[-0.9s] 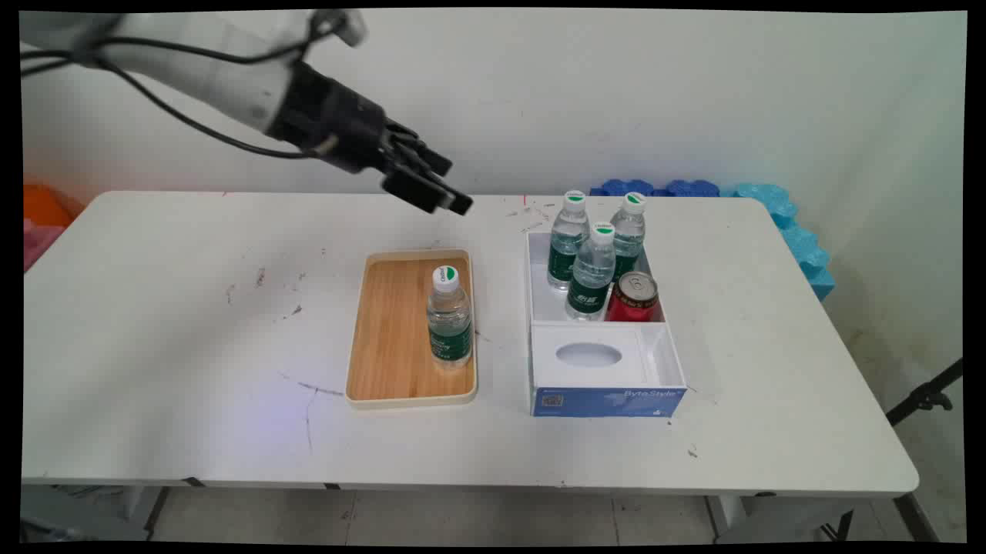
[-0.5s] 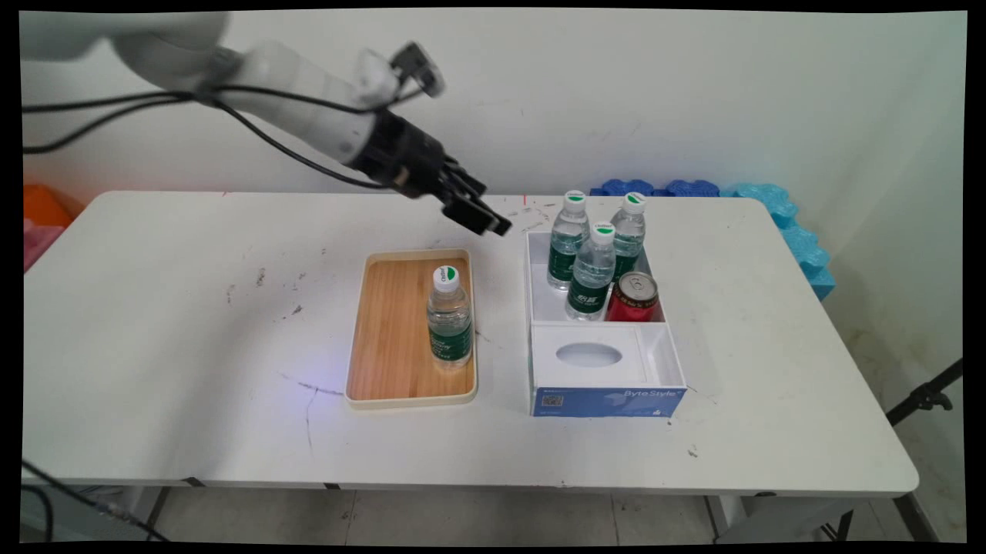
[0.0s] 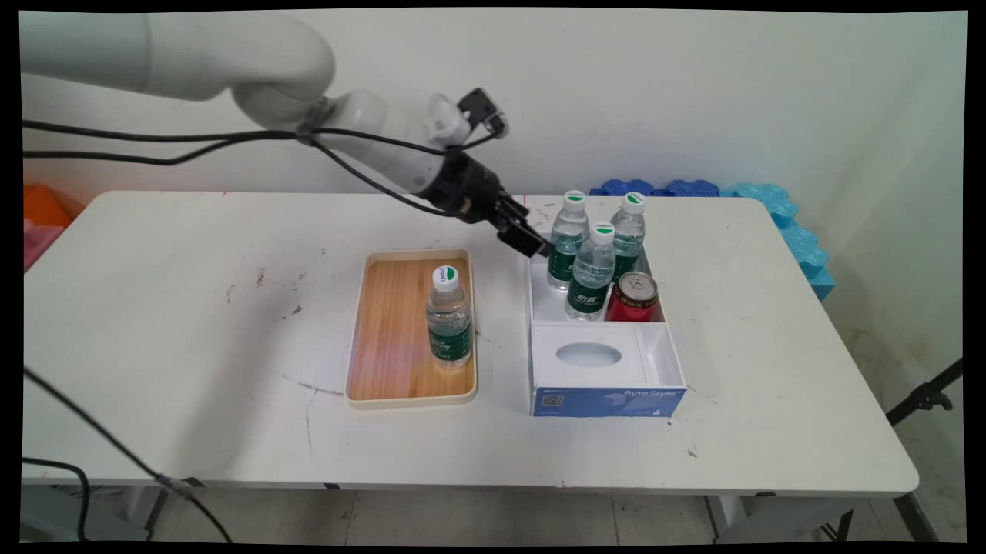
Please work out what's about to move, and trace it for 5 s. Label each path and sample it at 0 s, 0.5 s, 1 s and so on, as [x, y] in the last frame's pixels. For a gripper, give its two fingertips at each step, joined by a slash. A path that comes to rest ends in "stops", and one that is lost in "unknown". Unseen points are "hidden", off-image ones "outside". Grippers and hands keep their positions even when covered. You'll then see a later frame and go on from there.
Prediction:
clear water bottle with green label: [569, 242] [569, 242] [570, 242] [574, 243] [570, 240] [567, 213] [537, 195] [482, 206] [437, 227] [439, 237] [441, 245]
black robot gripper: [549, 251]/[527, 212] [572, 252]/[550, 214] [578, 256]/[558, 219] [578, 250]/[564, 224] [577, 244]/[564, 221] [575, 217]/[562, 193] [543, 200]/[529, 174] [484, 214]/[475, 187] [437, 237]/[432, 208] [440, 248]/[433, 217] [442, 255]/[434, 223]

